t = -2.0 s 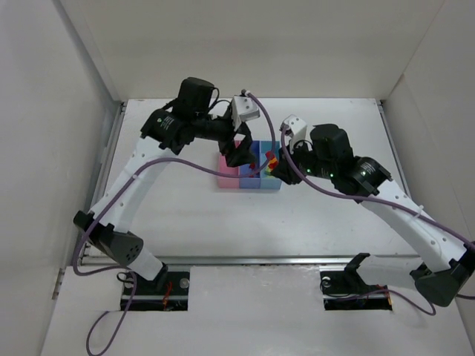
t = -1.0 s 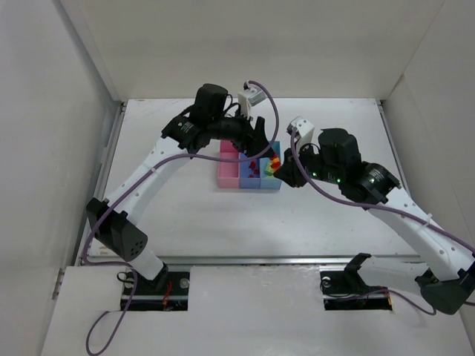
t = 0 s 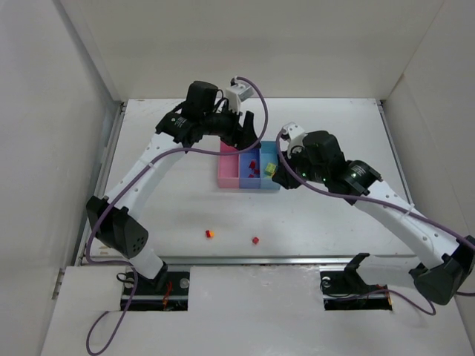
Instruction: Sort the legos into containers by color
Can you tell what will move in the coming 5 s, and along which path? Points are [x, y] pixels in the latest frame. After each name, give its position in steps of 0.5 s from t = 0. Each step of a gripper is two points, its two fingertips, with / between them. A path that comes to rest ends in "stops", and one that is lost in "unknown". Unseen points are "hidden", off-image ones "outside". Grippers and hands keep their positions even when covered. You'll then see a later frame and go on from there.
small orange lego brick: hidden [255, 171] [237, 156] hidden hidden [229, 165] [229, 165] [229, 165] [229, 165] hidden [229, 165]
robot's left gripper: [249, 137]/[261, 145] [223, 128]/[237, 135] [180, 131]/[199, 135] [156, 132]/[180, 136] [153, 134]/[177, 136] [154, 133]/[178, 136] [149, 133]/[175, 136] [141, 134]/[169, 137] stops
robot's right gripper: [272, 177]/[276, 175] [254, 174]/[256, 172] [237, 159]/[237, 157] [230, 140]/[233, 139] [231, 155]/[240, 153] [234, 157]/[248, 152] [257, 236]/[271, 226] [251, 247]/[263, 238] [254, 241]/[260, 236] [243, 221]/[246, 219] [246, 153]/[249, 152]

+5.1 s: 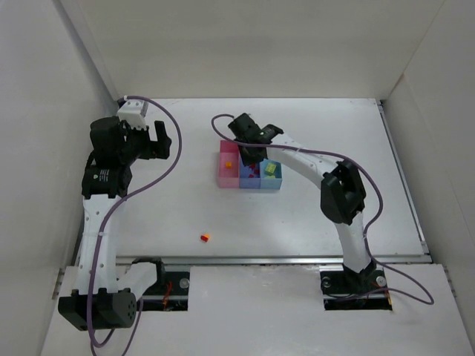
robot's left gripper: [142, 135]/[170, 139] [144, 137]/[171, 141] [131, 138]/[160, 139] [119, 140]/[149, 136] [126, 138]/[155, 138] [145, 160]/[166, 179] [201, 197]/[203, 223] [207, 200]/[219, 223] [218, 205]/[241, 214] [177, 174]/[204, 172] [131, 171]/[158, 159]
robot's right gripper: [249, 162]/[253, 161] [241, 162]/[256, 157] [216, 208]/[228, 195] [199, 247]/[210, 230] [202, 244]/[213, 228] [238, 214]/[257, 203] [257, 189]/[278, 187] [261, 197]/[282, 197] [263, 210]/[283, 210] [230, 223]/[248, 214] [198, 240]/[210, 228]

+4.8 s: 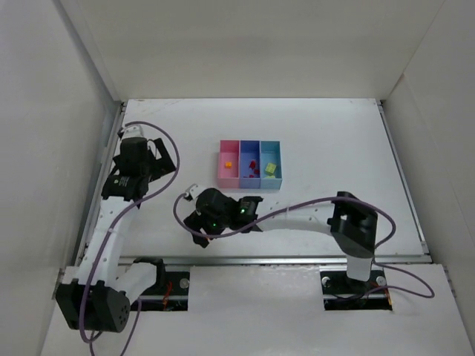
small orange lego brick: [206, 237] hidden hidden hidden hidden [304, 195] [304, 194] [304, 193] hidden hidden hidden
robot's left gripper: [143, 172]/[169, 162] [133, 170]/[160, 160] [135, 170]/[162, 160] [166, 166]/[191, 167] [228, 146]/[245, 171] [253, 165]/[259, 194] [255, 165]/[260, 194] [250, 163]/[257, 192] [237, 159]/[247, 189] [234, 161]/[245, 189] [231, 158]/[243, 186]
robot's right gripper: [196, 239]/[209, 225] [197, 243]/[208, 232] [204, 241]/[207, 238] [255, 196]/[260, 195] [313, 179]/[317, 180] [301, 194]/[307, 196] [291, 193]/[308, 196] [297, 191]/[312, 186] [305, 195]/[314, 182] [304, 202]/[308, 192] [302, 199]/[306, 190]

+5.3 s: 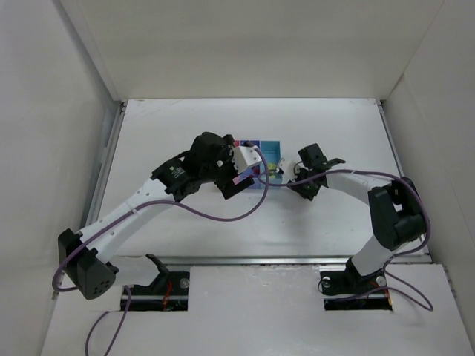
small red lego brick: hidden hidden hidden [298, 190] hidden hidden hidden hidden [292, 159] [288, 162] [287, 163]
robot's left gripper: [230, 157]/[242, 185] [229, 157]/[242, 185] [229, 157]/[242, 185] [229, 156]/[242, 184] [228, 156]/[241, 184] [228, 156]/[241, 184] [228, 156]/[241, 184] [234, 151]/[250, 179] [260, 149]/[274, 171] [271, 140]/[288, 154] [276, 148]/[289, 159]
robot's right gripper: [303, 196]/[306, 190] [303, 193]/[304, 190] [300, 193]/[305, 185] [301, 192]/[303, 188] [298, 193]/[303, 186] [297, 192]/[301, 187] [297, 190]/[299, 187] [300, 162]/[303, 159] [293, 160]/[296, 156] [285, 166]/[288, 161] [285, 165]/[288, 161]

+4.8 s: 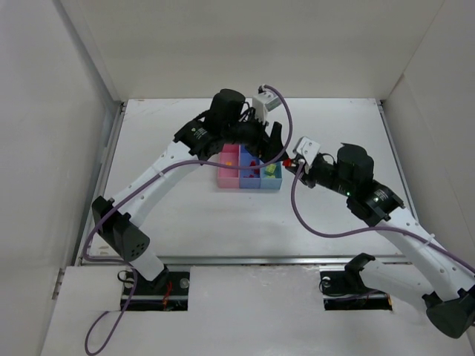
small red lego brick: [286, 163] [287, 162] hidden hidden [288, 165] [286, 166] [283, 167] hidden hidden [249, 174] [249, 174]
small orange lego brick: [290, 165] [291, 164] [291, 164] [292, 164] [291, 166] [289, 167] [286, 168] hidden hidden hidden [258, 158]
robot's left gripper: [275, 145]/[288, 157] [278, 155]/[289, 165] [282, 156]/[292, 164] [286, 161]/[292, 165] [288, 161]/[290, 162] [287, 160]/[289, 161] [281, 163]/[283, 163] [268, 153]/[270, 154] [249, 156]/[252, 157] [244, 155]/[257, 161] [223, 128]/[240, 133]
robot's right gripper: [285, 165]/[287, 161] [286, 165]/[288, 161] [286, 165]/[288, 161] [287, 166]/[289, 161] [286, 167]/[288, 162] [286, 167]/[289, 162] [284, 169]/[286, 165] [293, 173]/[296, 170] [295, 172]/[298, 168] [295, 172]/[298, 168] [277, 167]/[279, 163]

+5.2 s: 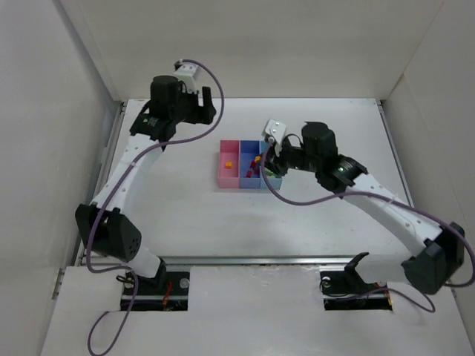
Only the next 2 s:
small orange lego brick: [258, 158] [233, 145] hidden [236, 174] [236, 174]
robot's left gripper: [197, 107]/[216, 111] [170, 123]/[191, 124] [162, 125]/[183, 125] [161, 125]/[182, 125] [136, 123]/[164, 121]
robot's right gripper: [257, 161]/[258, 157] [228, 146]/[230, 143] [225, 155]/[228, 151] [223, 156]/[231, 146] [317, 97]/[348, 96]

